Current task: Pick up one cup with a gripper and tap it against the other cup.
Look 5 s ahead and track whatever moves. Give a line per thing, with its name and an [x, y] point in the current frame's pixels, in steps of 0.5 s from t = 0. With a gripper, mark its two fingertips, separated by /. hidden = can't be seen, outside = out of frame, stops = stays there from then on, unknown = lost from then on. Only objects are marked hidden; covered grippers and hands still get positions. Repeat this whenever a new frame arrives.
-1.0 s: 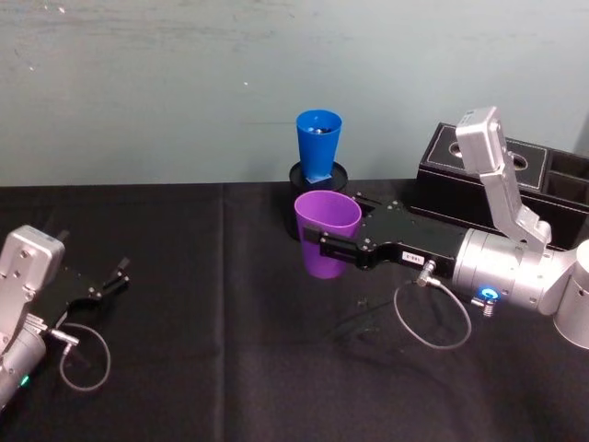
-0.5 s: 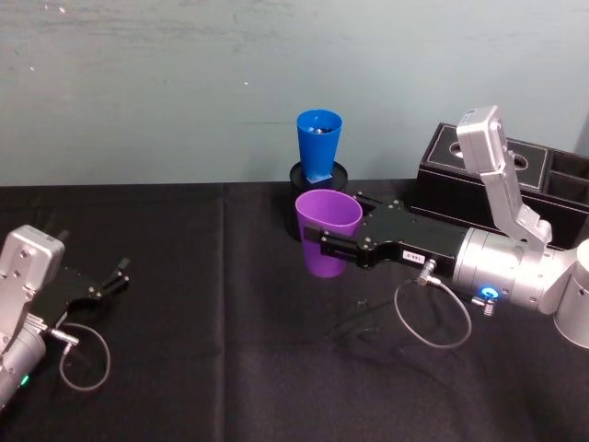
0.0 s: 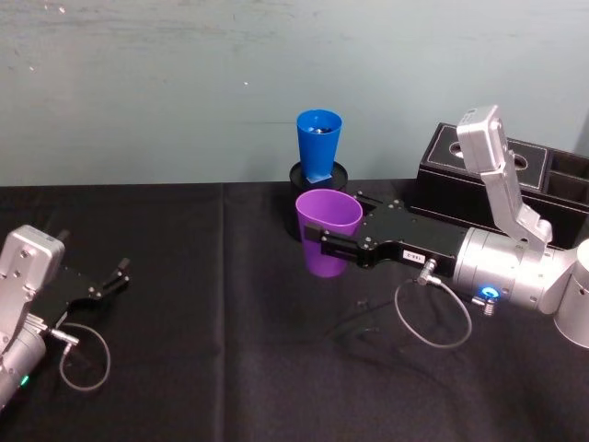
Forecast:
purple cup: [328, 231] [314, 261] [325, 298] [327, 315] [331, 322] [331, 325] stops
robot's right gripper: [311, 226]/[334, 198] [297, 259]/[319, 228] [309, 298]/[330, 267] [310, 315]/[330, 285] [312, 321]/[332, 291] [312, 324]/[332, 295] [312, 324]/[332, 295] [311, 324]/[331, 295] [310, 328]/[334, 293] [309, 331]/[337, 290] [313, 302]/[343, 261]

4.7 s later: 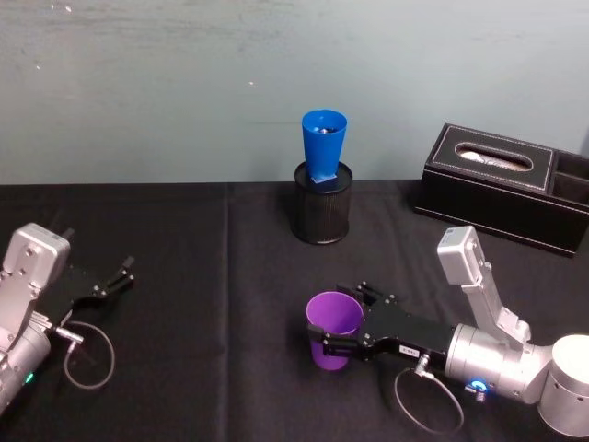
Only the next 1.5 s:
robot's right gripper: [309, 327]/[337, 285] [326, 272]/[360, 234] [393, 233]/[445, 217] [397, 235]/[450, 220]

